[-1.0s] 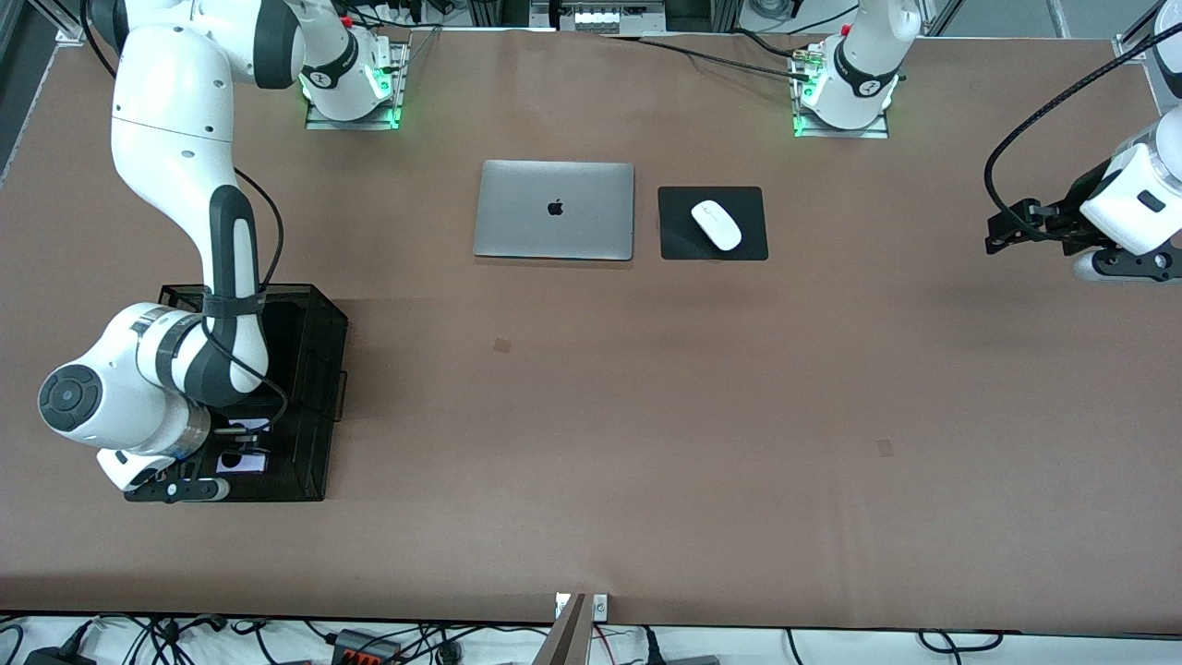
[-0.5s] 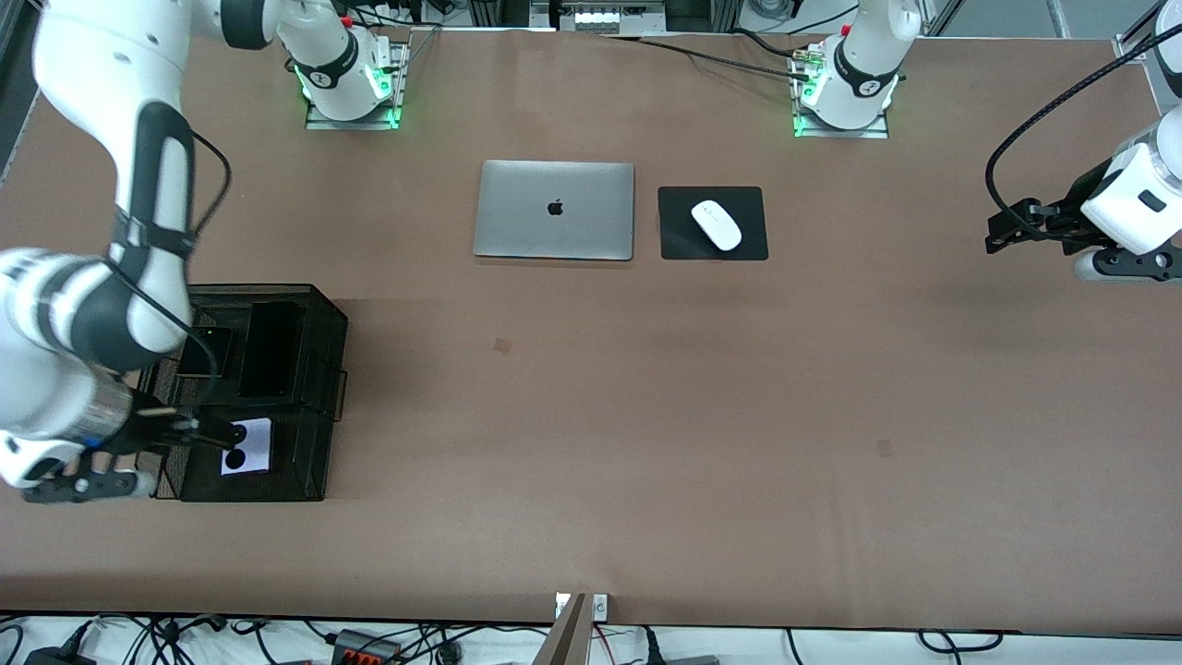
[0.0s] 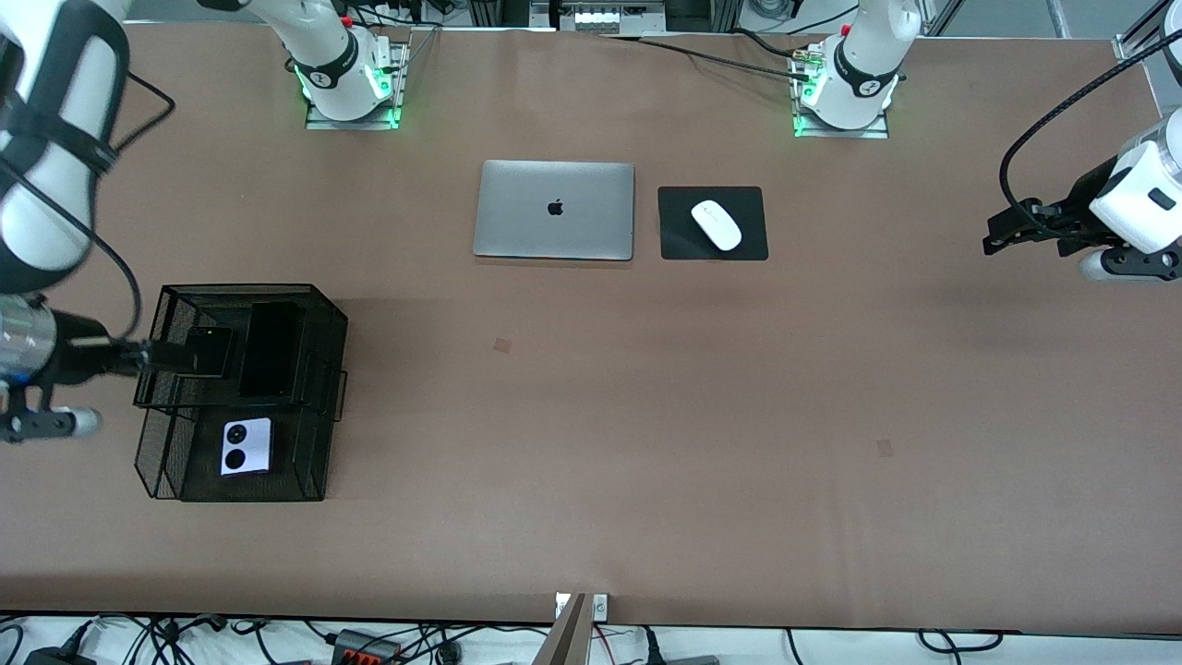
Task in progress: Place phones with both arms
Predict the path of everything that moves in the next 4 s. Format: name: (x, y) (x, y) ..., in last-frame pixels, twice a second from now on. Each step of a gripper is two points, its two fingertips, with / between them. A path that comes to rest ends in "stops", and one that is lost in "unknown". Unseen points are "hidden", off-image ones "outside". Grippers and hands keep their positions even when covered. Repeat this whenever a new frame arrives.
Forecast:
robot's right gripper: (138, 366)/(200, 364) (123, 339)/(185, 339) (87, 342)/(155, 341) (37, 313)/(113, 313) (56, 277)/(131, 282) (60, 269)/(134, 274) (84, 251)/(155, 256) (85, 239)/(156, 242) (82, 240)/(154, 242)

